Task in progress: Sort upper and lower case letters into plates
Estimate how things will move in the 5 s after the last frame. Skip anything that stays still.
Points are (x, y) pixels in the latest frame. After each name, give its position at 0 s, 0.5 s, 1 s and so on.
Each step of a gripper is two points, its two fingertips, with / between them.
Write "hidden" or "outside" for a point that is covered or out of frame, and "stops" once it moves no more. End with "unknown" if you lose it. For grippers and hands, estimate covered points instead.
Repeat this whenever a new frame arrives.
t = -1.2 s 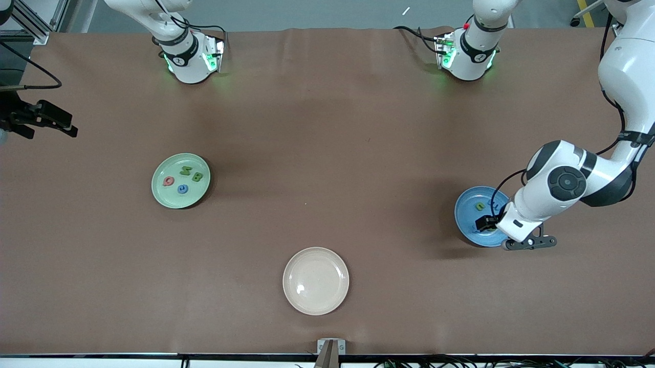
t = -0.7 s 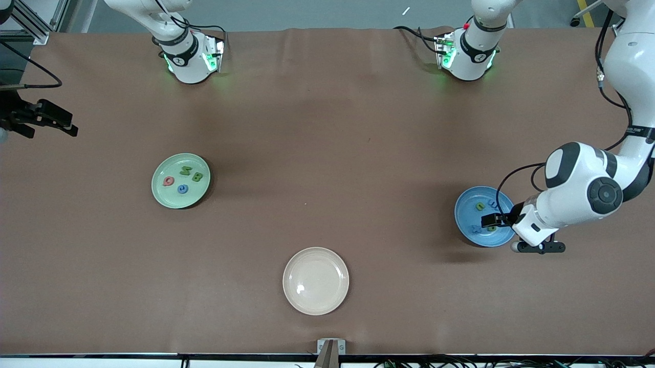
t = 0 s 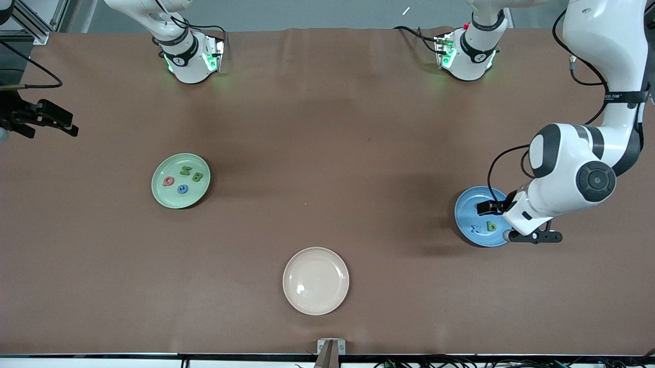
robot's left gripper: (481, 213)/(511, 214) (496, 202)/(529, 203) (536, 156)/(574, 155) (569, 137)/(612, 137) (569, 152)/(612, 153) (569, 155)/(612, 156) (570, 156)/(612, 156) (567, 156)/(609, 157) (566, 155)/(609, 157) (570, 153)/(613, 154) (589, 148)/(632, 146)

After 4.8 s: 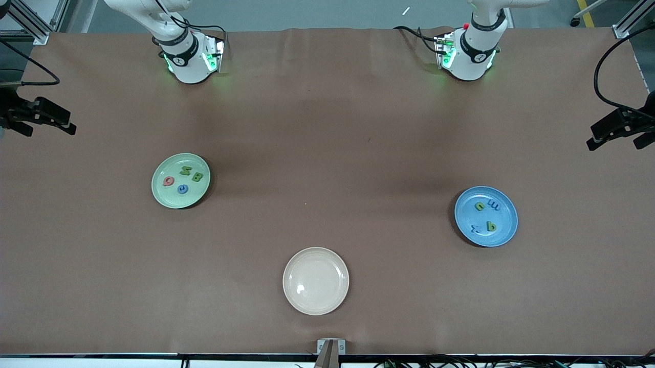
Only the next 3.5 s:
robot's left gripper: (590, 148)/(632, 147) (577, 146)/(621, 146) (585, 140)/(629, 140) (585, 141)/(627, 138) (574, 140)/(617, 138) (576, 139)/(619, 137) (571, 134)/(614, 132) (568, 129)/(612, 130)

